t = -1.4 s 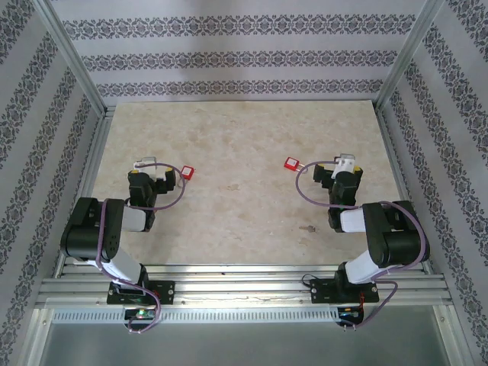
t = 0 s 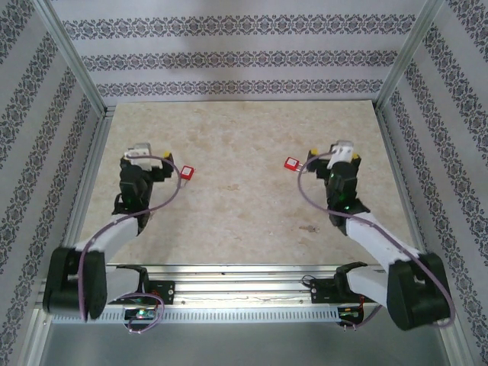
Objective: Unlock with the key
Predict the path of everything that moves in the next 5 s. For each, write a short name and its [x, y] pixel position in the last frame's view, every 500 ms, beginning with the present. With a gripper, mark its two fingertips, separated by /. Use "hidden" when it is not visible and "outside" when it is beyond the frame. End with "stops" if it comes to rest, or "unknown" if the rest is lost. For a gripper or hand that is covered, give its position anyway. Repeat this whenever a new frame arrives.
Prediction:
small metal key: [308, 228] [308, 228] [308, 228] [308, 228] [307, 228] hidden [284, 195] [253, 182] [242, 188] stops
robot's left gripper: [136, 154]/[165, 153] [166, 151]/[192, 154] [172, 173]/[197, 179] [171, 176]/[195, 181] [168, 178]/[193, 183] [179, 186]/[201, 188] [221, 198]/[231, 183] [244, 198]/[245, 175] [247, 192]/[246, 175] [244, 186]/[243, 175] [239, 178]/[239, 177]
robot's right gripper: [317, 151]/[346, 154] [309, 169]/[330, 177] [312, 214]/[327, 220] [313, 229]/[323, 234] [313, 229]/[319, 231] [313, 226]/[313, 226] [288, 195]/[288, 195] [256, 181]/[256, 181] [243, 182]/[243, 182] [240, 189]/[240, 189] [239, 192]/[239, 192]

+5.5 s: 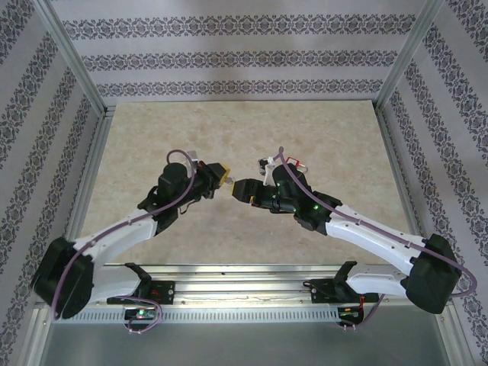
small metal key: [230, 181] [218, 177] [212, 176] [210, 176] [209, 175] [211, 175] [243, 181] [248, 187] [251, 185] [254, 184] [258, 182]
robot's left gripper: [228, 169]/[228, 169] [213, 161]/[213, 161] [211, 160]/[211, 160] [210, 160]/[210, 160] [208, 162]/[208, 162] [187, 174]/[196, 159] [167, 172]/[193, 167] [168, 174]/[189, 177] [175, 173]/[193, 175] [178, 173]/[192, 175] [183, 173]/[191, 175]
robot's right gripper: [231, 189]/[240, 192] [215, 171]/[220, 178] [212, 174]/[213, 179] [209, 176]/[209, 179] [208, 179]/[208, 179] [214, 182]/[214, 182] [245, 190]/[245, 190] [249, 195]/[249, 195] [251, 195]/[251, 195] [251, 195]/[251, 195] [259, 189]/[259, 189]

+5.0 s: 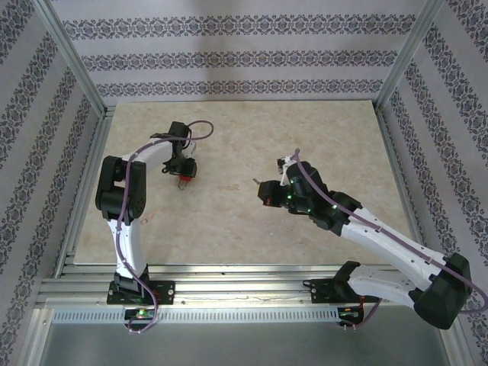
red padlock: [184, 178] hidden [241, 189] [241, 191] [241, 191] [241, 191] hidden hidden hidden hidden hidden
small metal key: [258, 182] [263, 185] [254, 195] [251, 195] [250, 196] [250, 197] [249, 204] hidden hidden hidden hidden
robot's left gripper: [183, 173]/[191, 175] [229, 171]/[232, 180] [240, 184]/[239, 194] [241, 188]/[240, 198] [239, 189]/[239, 199] [241, 189]/[241, 199] [240, 199]/[239, 208] [237, 199]/[238, 208] [242, 211]/[241, 221] [240, 209]/[240, 219] [242, 216]/[242, 226]
robot's right gripper: [258, 190]/[258, 190] [270, 186]/[270, 186] [255, 204]/[255, 204] [254, 199]/[254, 199] [251, 200]/[251, 200] [251, 203]/[251, 203] [251, 209]/[251, 209] [248, 209]/[248, 209] [253, 219]/[253, 219] [250, 217]/[250, 217] [251, 223]/[251, 223]

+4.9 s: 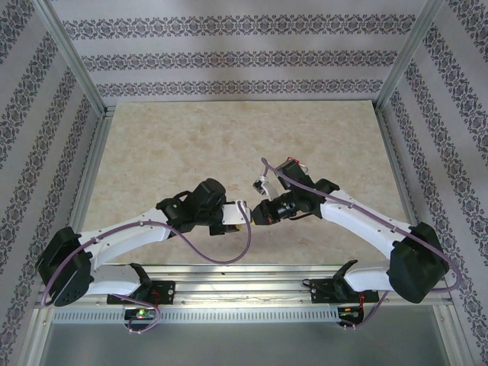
red padlock: hidden hidden hidden [241, 206] [247, 206] [256, 210] [252, 211] [247, 212] stops
small metal key: hidden hidden hidden hidden hidden [267, 213] [262, 213] [258, 213] stops
robot's left gripper: [241, 214]/[241, 224] [243, 217]/[243, 227] [241, 214]/[242, 224] [243, 202]/[244, 211] [244, 201]/[246, 210] [259, 210]/[259, 220] [252, 204]/[252, 214] [248, 209]/[247, 219] stops
robot's right gripper: [250, 221]/[250, 221] [249, 224]/[249, 224] [245, 221]/[245, 221] [246, 208]/[246, 208] [249, 205]/[249, 205] [266, 186]/[271, 199] [272, 201]/[283, 201] [261, 219]/[266, 202] [255, 219]/[257, 205] [254, 223]/[255, 211] [253, 217]/[253, 216]

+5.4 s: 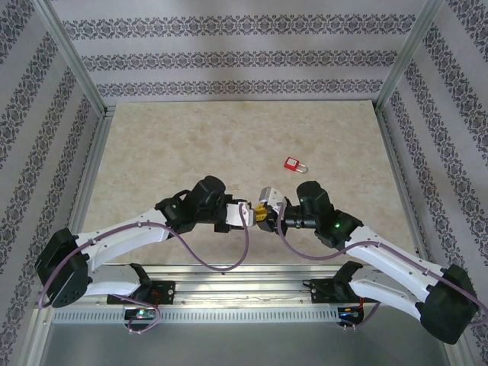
red padlock: [246, 210] [249, 203] [249, 203] [249, 203] [247, 203] [247, 203] [247, 201] [247, 200] [250, 195] [253, 191] [255, 188]
robot's left gripper: [249, 210]/[248, 220] [251, 202]/[251, 212] [251, 202]/[251, 212] [251, 203]/[251, 213] [251, 204]/[251, 214] [252, 204]/[251, 214] [251, 205]/[251, 215] [234, 182]/[245, 212] [231, 181]/[242, 196] [241, 183]/[245, 191] [242, 185]/[245, 192]
robot's right gripper: [252, 218]/[253, 213] [263, 201]/[272, 196] [251, 201]/[258, 204] [249, 204]/[255, 207] [247, 210]/[253, 212] [247, 212]/[253, 213] [249, 212]/[252, 213] [254, 204]/[257, 204] [261, 193]/[264, 194] stops

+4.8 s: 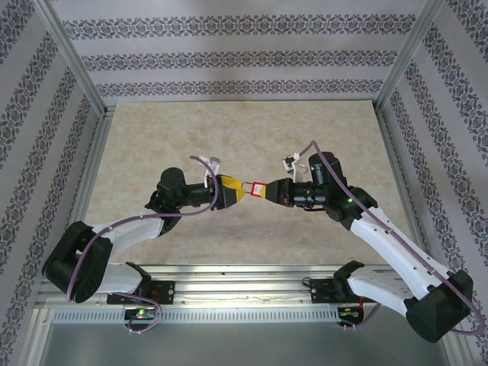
red padlock: [255, 188] [255, 188] [254, 189] [253, 190] [253, 190] [252, 191] [249, 191] [247, 191] [242, 193] stops
robot's left gripper: [242, 184]/[245, 191] [242, 186]/[246, 193] [241, 184]/[245, 190] [244, 186]/[245, 188] [237, 181]/[237, 181] [222, 174]/[230, 180] [222, 181]/[228, 176] [232, 195]/[239, 183] [236, 187]/[241, 177] [236, 179]/[241, 172] [232, 175]/[238, 167]
robot's right gripper: [261, 193]/[264, 194] [261, 192]/[264, 193] [260, 194]/[263, 195] [259, 195]/[262, 196] [259, 194]/[262, 195] [260, 197]/[262, 197] [257, 194]/[260, 194] [252, 196]/[255, 196] [247, 199]/[250, 199] [242, 200]/[245, 200] [245, 201]/[247, 203]

